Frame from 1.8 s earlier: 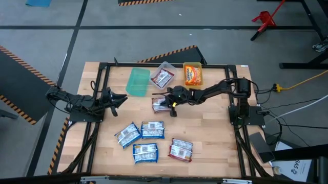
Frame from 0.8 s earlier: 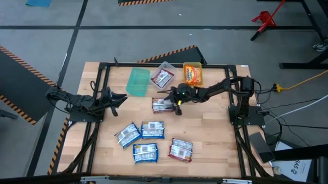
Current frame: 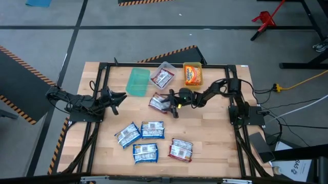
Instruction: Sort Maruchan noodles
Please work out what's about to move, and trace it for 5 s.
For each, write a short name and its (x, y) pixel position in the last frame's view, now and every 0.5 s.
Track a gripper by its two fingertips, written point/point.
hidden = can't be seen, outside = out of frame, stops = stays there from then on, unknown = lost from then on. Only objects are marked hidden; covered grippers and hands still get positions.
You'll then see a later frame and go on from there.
robot's right gripper: (163, 110)/(162, 104) (162, 104)/(162, 103) (162, 104)/(162, 104) (161, 100)/(161, 100) (159, 105)/(158, 101) (154, 111)/(152, 103) (156, 108)/(155, 103) (157, 105)/(157, 105) (156, 102)/(156, 102) (155, 94)/(155, 94) (161, 98)/(161, 95)

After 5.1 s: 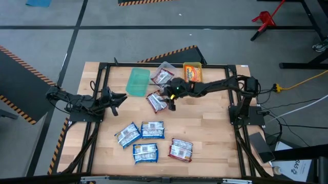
dark red noodle packet: (157, 102) (156, 102) (157, 103) (157, 104) (157, 104) (157, 104) (156, 104) (156, 104) (157, 103) (157, 94) (161, 76)
robot's right gripper: (160, 101)/(160, 96) (157, 105)/(158, 97) (159, 102)/(159, 100) (159, 102)/(159, 102) (157, 98)/(157, 98) (153, 104)/(155, 96) (151, 106)/(154, 98) (155, 102)/(155, 102) (154, 101)/(154, 101) (155, 92)/(155, 92) (160, 70)/(160, 70)

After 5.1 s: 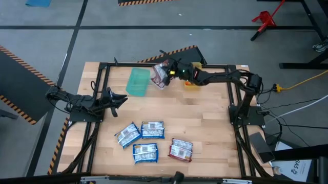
robot's right gripper: (161, 67)/(161, 67) (164, 68)/(164, 68) (165, 67)/(166, 65) (165, 75)/(166, 72) (166, 70)/(167, 67) (172, 94)/(171, 91) (188, 137)/(188, 133) (188, 147)/(188, 140) (182, 151)/(184, 141) (180, 153)/(182, 144) (182, 146)/(183, 145)

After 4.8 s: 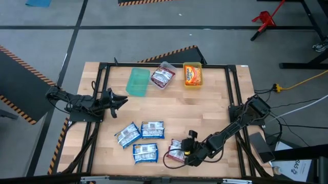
dark red noodle packet: (179, 151) (180, 142) (181, 129) (181, 129) (179, 128) (181, 126) stops
robot's right gripper: (182, 149)/(183, 145) (183, 136)/(183, 136) (185, 119)/(185, 119) (182, 130)/(187, 124) (177, 131)/(182, 124) (180, 126)/(181, 125) (179, 122)/(179, 122) (177, 112)/(177, 111) (173, 122)/(176, 115) (172, 122)/(175, 116) (174, 120)/(174, 119)

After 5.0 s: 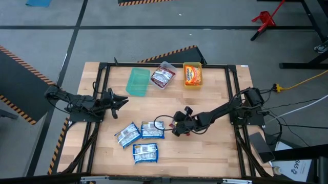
dark red noodle packet: (180, 124) (178, 125) (178, 125) (177, 125) (180, 123) (177, 120) (175, 118) (172, 117) (169, 116) stops
robot's right gripper: (174, 120)/(174, 119) (167, 120)/(167, 120) (170, 117)/(170, 116) (168, 123)/(169, 117) (170, 121)/(171, 119) (166, 117)/(166, 117) (161, 106)/(161, 105) (185, 127)/(185, 120) (173, 126)/(176, 117) (180, 115)/(183, 107) (176, 123)/(179, 114)

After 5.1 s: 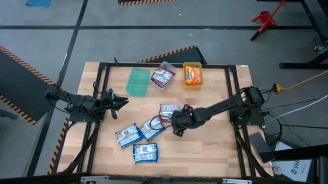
dark red noodle packet: (170, 114) (170, 113) (170, 112) (167, 111) (161, 104) (161, 80) (163, 69) (165, 70) (166, 70) stops
robot's left gripper: (128, 99)/(128, 101) (128, 99)/(128, 101) (128, 99)/(128, 101) (128, 99)/(128, 101) (128, 99)/(128, 101) (128, 99)/(128, 101) (128, 99)/(128, 101) (128, 99)/(128, 101) (128, 99)/(128, 101) (129, 102)/(129, 104) (129, 106)/(129, 108)
robot's right gripper: (175, 124)/(179, 115) (176, 122)/(180, 114) (178, 118)/(179, 115) (176, 116)/(176, 116) (169, 109)/(169, 109) (165, 83)/(165, 83) (170, 70)/(170, 70) (171, 74)/(171, 74) (170, 78)/(171, 77) (161, 83)/(164, 78) (160, 107)/(160, 100)

